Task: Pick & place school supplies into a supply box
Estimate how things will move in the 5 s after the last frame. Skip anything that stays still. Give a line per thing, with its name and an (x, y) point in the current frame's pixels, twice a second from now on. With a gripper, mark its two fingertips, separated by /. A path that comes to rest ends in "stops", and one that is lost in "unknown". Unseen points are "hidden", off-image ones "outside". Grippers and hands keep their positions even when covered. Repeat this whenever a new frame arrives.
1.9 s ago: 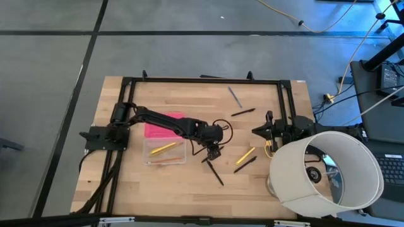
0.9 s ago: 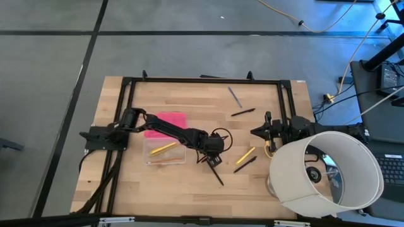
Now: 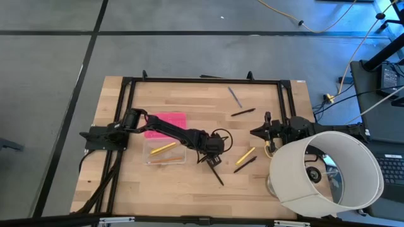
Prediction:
black pen: (213, 154) (213, 154) (213, 154) (213, 154) (213, 154) (210, 154) (201, 151) (188, 148) (181, 150) (173, 152) (169, 155)
robot's left gripper: (210, 149)/(212, 153) (206, 150)/(207, 151) (203, 151)/(204, 152) (205, 149)/(206, 151) (205, 150)/(206, 154) (204, 150)/(205, 152) (203, 152)/(203, 152) (193, 147)/(193, 148) (174, 149)/(174, 149) (170, 152)/(170, 152) (170, 150)/(172, 154)

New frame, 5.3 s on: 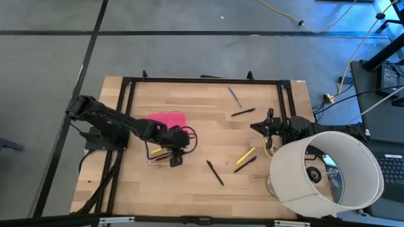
black pen: (215, 173) (215, 173) (215, 173) (216, 173) (216, 171) (208, 165) (189, 154) (175, 151) (170, 153) (167, 153) (166, 156)
robot's left gripper: (186, 148)/(187, 153) (209, 155)/(207, 160) (214, 163)/(211, 167) (211, 164)/(209, 168) (210, 167)/(209, 168) (203, 161)/(203, 162) (181, 151)/(181, 151) (168, 156)/(168, 156) (163, 158)/(163, 158) (158, 155)/(159, 157) (164, 156)/(165, 159)

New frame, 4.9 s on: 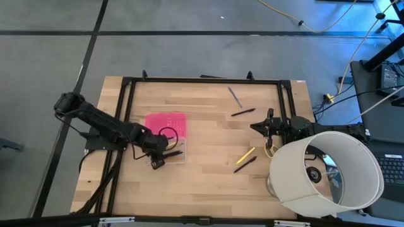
robot's left gripper: (161, 156)/(162, 159) (187, 142)/(188, 145) (189, 134)/(190, 137) (189, 131)/(190, 134) (189, 130)/(190, 133) (190, 127)/(191, 130) (190, 126)/(191, 129) (190, 126)/(191, 129) (190, 125)/(191, 128) stops
robot's right gripper: (250, 126)/(250, 125) (250, 125)/(251, 125) (251, 118)/(252, 118) (246, 108)/(247, 107) (237, 96)/(239, 95) (244, 107)/(248, 101) (251, 108)/(254, 102) (252, 113)/(254, 106) (251, 113)/(252, 108) (250, 114)/(250, 113) (246, 119)/(246, 117)

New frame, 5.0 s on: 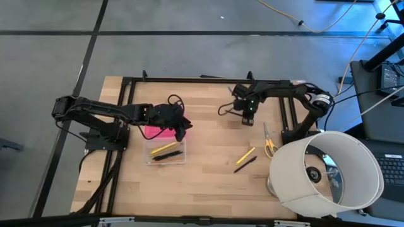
black pen: (237, 114) (221, 118) (202, 119) (197, 111) (192, 103) (190, 105) (189, 108) (189, 111) (189, 113) stops
robot's left gripper: (191, 123)/(192, 126) (191, 123)/(193, 126) (184, 120)/(185, 122) (189, 123)/(189, 126) (188, 115)/(188, 118) (188, 112)/(189, 116) (188, 111)/(189, 119) (188, 107)/(188, 115) (187, 105)/(186, 113) (190, 105)/(189, 111) (190, 108)/(190, 109)
robot's right gripper: (246, 119)/(246, 117) (229, 123)/(229, 121) (207, 132)/(207, 130) (197, 122)/(197, 121) (194, 113)/(194, 111) (193, 118)/(193, 116) (193, 120)/(192, 118) (193, 121)/(193, 119) (193, 126)/(193, 123) stops

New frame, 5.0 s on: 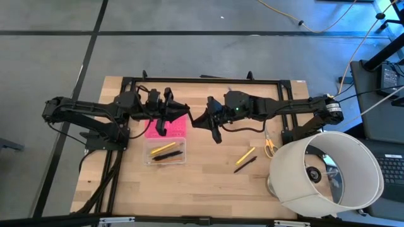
black pen: (189, 115) (191, 118) (174, 136) (163, 149) (161, 151) (160, 152) (159, 153) stops
blue-gray pen: (235, 97) (235, 97) (235, 97) (235, 97) (235, 97) (235, 97) (235, 97) (235, 98) (235, 101) (232, 110) (228, 121)
robot's left gripper: (190, 108)/(190, 109) (191, 111)/(190, 112) (180, 131)/(180, 132) (171, 145)/(171, 146) (168, 147)/(169, 149) (168, 147)/(169, 149) (167, 150)/(168, 152) (167, 149)/(168, 152) (178, 148)/(179, 151) (185, 145)/(186, 148) (190, 142)/(190, 145)
robot's right gripper: (193, 127)/(193, 125) (198, 126)/(198, 119) (216, 103)/(220, 95) (223, 98)/(228, 93) (235, 96)/(241, 92) (237, 100)/(243, 96) (236, 105)/(242, 101) (240, 104)/(241, 104) (239, 106)/(240, 106) (237, 116)/(237, 116) (233, 124)/(233, 123)

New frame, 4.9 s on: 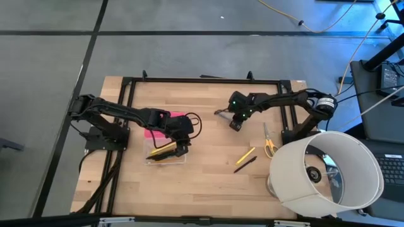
blue-gray pen: (229, 119) (226, 131) (226, 141) (226, 145) (226, 145) (226, 145) (226, 145) (226, 145) (226, 145) (221, 137) (213, 120)
robot's left gripper: (190, 142)/(190, 145) (190, 142)/(190, 145) (190, 142)/(190, 145) (190, 142)/(190, 145) (190, 142)/(190, 145) (190, 143)/(190, 146) (189, 143)/(190, 146) (189, 143)/(190, 146) (189, 143)/(190, 146) (189, 139)/(190, 142) (190, 124)/(191, 127)
robot's right gripper: (233, 122)/(234, 122) (236, 135)/(236, 134) (237, 147)/(237, 145) (237, 148)/(237, 145) (237, 151)/(237, 143) (226, 146)/(226, 137) (218, 149)/(217, 140) (220, 148)/(219, 142) (221, 147)/(220, 145) (220, 142)/(220, 141) (207, 114)/(207, 113)

